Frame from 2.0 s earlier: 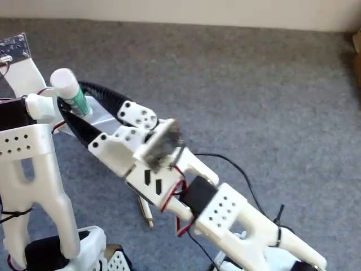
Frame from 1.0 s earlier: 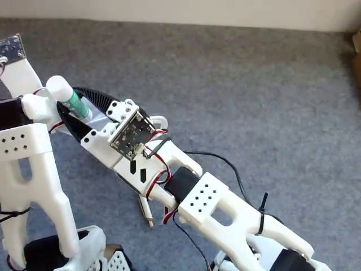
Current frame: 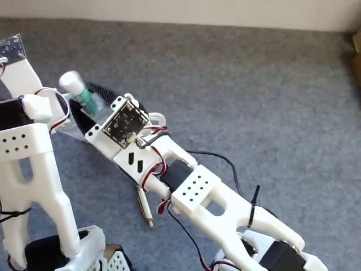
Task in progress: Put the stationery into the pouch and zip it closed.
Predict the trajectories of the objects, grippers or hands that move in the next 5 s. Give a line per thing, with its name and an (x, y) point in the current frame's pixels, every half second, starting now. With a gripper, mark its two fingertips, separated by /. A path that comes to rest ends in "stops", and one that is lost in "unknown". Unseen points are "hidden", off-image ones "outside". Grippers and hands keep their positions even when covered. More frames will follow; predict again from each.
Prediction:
cream pen: (142, 194) (142, 194) (142, 194) (142, 194) (142, 194) (142, 194) (142, 194) (136, 193) (133, 193) (134, 193) (154, 190)
translucent white zipper pouch: (92, 120) (93, 118) (86, 118) (49, 124) (39, 132) stops
left gripper: (52, 121)/(56, 123) (53, 122)/(57, 123) (46, 125)/(50, 126) (8, 138)/(12, 141) (6, 150)/(10, 152) stops
right gripper: (70, 99)/(85, 83) (73, 96)/(94, 72) (70, 117)/(92, 89) (64, 142)/(85, 113) (76, 143)/(93, 124) (117, 164)/(137, 153) (133, 181)/(152, 174) (130, 180)/(146, 174) (127, 177)/(143, 172) (127, 176)/(141, 172) (146, 175)/(155, 172)

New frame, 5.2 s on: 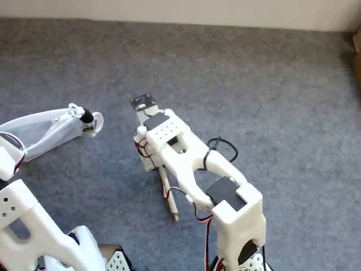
cream pen: (167, 189) (175, 193) (179, 182) (197, 147) (190, 135) (157, 135) (145, 143) (135, 139) (116, 123) (100, 122) (89, 129)
translucent white zipper pouch: (41, 133) (43, 133) (58, 128) (85, 122) (88, 124) stops
left gripper: (5, 150)/(8, 152) (7, 148)/(11, 151) (22, 139)/(26, 142) (47, 128)/(51, 130) (52, 130)/(56, 132) stops
right gripper: (159, 174)/(166, 172) (165, 178)/(172, 175) (171, 168)/(178, 165) (193, 133)/(201, 132) (186, 121)/(196, 119) (157, 125)/(168, 122) (148, 140)/(162, 136) (140, 139)/(155, 133) (119, 121)/(133, 115) (102, 122)/(116, 112) (89, 140)/(106, 117)

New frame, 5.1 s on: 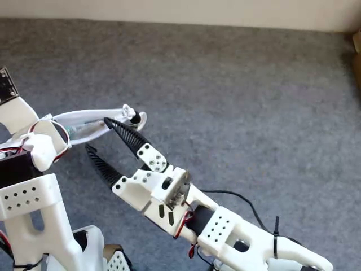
right gripper: (86, 144)/(104, 119) (106, 154)/(124, 128) (119, 155)/(137, 131) (122, 141)/(140, 122) (124, 130)/(142, 113) (124, 123)/(141, 108) (124, 118)/(134, 110) (125, 125)/(134, 116) (119, 144)/(127, 135) (116, 144)/(129, 135) (115, 149)/(128, 138)

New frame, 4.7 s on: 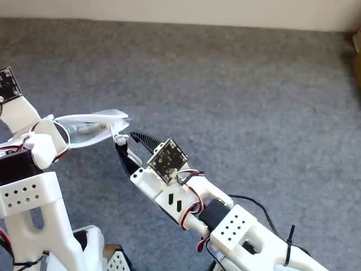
green and white glue stick: (75, 130) (75, 130) (75, 130) (75, 130) (75, 130) (74, 130) (73, 129) hidden hidden (119, 97) hidden
cream pen: (89, 129) (89, 129) (89, 129) (89, 129) (89, 130) (88, 132) (87, 133) (97, 137) (119, 138) hidden hidden
translucent white zipper pouch: (89, 128) (89, 128) (89, 128) (89, 128) (90, 129) (90, 131) (90, 130) (91, 126) (109, 121) (130, 114) (142, 112)
left gripper: (54, 130)/(58, 132) (54, 130)/(58, 132) (54, 130)/(58, 132) (54, 130)/(58, 132) (54, 130)/(58, 132) (55, 130)/(59, 133) (55, 130)/(59, 133) (59, 125)/(63, 127) (87, 113)/(92, 115) (118, 104)/(123, 107) (130, 102)/(137, 105)
right gripper: (116, 143)/(130, 133) (114, 154)/(127, 142) (111, 150)/(123, 137) (112, 149)/(124, 139) (114, 150)/(126, 142) (118, 155)/(128, 147) (124, 160)/(133, 153) (140, 175)/(148, 168) (157, 170)/(165, 164) (166, 177)/(175, 171) (172, 169)/(182, 162)

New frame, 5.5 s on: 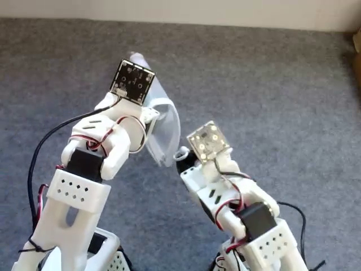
green and white glue stick: hidden (169, 111) (176, 118) hidden hidden hidden hidden hidden hidden hidden hidden
translucent white zipper pouch: (153, 111) (178, 114) (184, 119) (184, 106) (171, 107) (158, 108) (151, 110) (147, 113) (145, 112) (149, 109) (153, 108)
left gripper: (142, 99)/(151, 103) (132, 97)/(166, 108) (130, 108)/(164, 121) (93, 117)/(127, 116) (98, 119)/(134, 120) (103, 120)/(141, 123) (118, 131)/(156, 140) (130, 133)/(167, 147) (133, 128)/(157, 135) (132, 127)/(143, 129) (132, 128)/(139, 128)
right gripper: (178, 160)/(190, 154) (180, 159)/(191, 152) (180, 158)/(191, 151) (171, 132)/(184, 121) (170, 122)/(182, 113) (169, 112)/(179, 105) (170, 113)/(179, 107) (167, 120)/(177, 114) (166, 123)/(176, 117) (165, 125)/(174, 118) (164, 131)/(174, 124)

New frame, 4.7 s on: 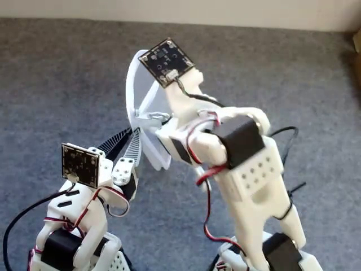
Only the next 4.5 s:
translucent white zipper pouch: (151, 108) (153, 108) (156, 111) (163, 108) stops
left gripper: (132, 128)/(139, 128) (132, 128)/(139, 128) (136, 133)/(142, 133) (138, 126)/(152, 129) (143, 124)/(163, 130) (149, 129)/(170, 136) (149, 126)/(170, 133) (146, 120)/(169, 127) (140, 116)/(168, 123) (135, 112)/(167, 120)
right gripper: (164, 126)/(173, 119) (164, 135)/(174, 126) (169, 130)/(180, 122) (173, 131)/(184, 121) (175, 130)/(186, 121) stops

